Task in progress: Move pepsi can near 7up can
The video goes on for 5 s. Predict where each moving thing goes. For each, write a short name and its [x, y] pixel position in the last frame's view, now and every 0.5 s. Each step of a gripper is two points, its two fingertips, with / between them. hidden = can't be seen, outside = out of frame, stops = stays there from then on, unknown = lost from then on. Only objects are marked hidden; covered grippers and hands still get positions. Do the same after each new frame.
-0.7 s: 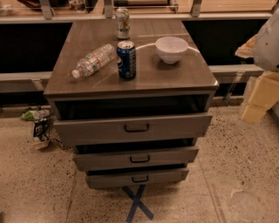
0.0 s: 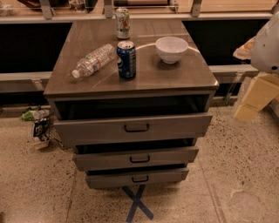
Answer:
robot gripper with yellow fingers: [235, 123]/[234, 54] [206, 113]/[217, 56] [176, 104]/[200, 58] [151, 95]/[185, 58] [136, 88]/[173, 57] [134, 88]/[171, 57] [127, 86]/[165, 56] [119, 81]/[151, 56] [114, 77]/[143, 56] [113, 70]/[139, 53] [112, 62]/[134, 50]

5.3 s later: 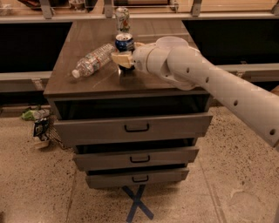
blue pepsi can: [125, 52] [123, 41] [120, 33] [119, 29] [118, 30] [119, 31] [120, 30] stops
clear plastic water bottle: [95, 61] [95, 61] [94, 60] [94, 60] [93, 60] [93, 60] [93, 60] [93, 60] [93, 60] [91, 62] [88, 64]
robot gripper with yellow fingers: [112, 56]/[132, 44] [111, 46]/[129, 35] [109, 36]/[127, 27] [108, 31]/[125, 23] [108, 31]/[125, 25] [108, 32]/[125, 26] [109, 30]/[126, 25] [108, 31]/[131, 25] [100, 35]/[142, 25] [101, 39]/[143, 25] [104, 42]/[146, 23]

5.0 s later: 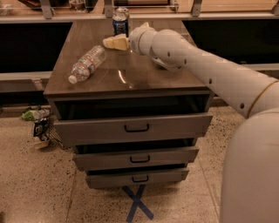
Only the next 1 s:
robot gripper with yellow fingers: [104, 42]/[146, 23] [115, 40]/[158, 18] [131, 37]/[179, 16]

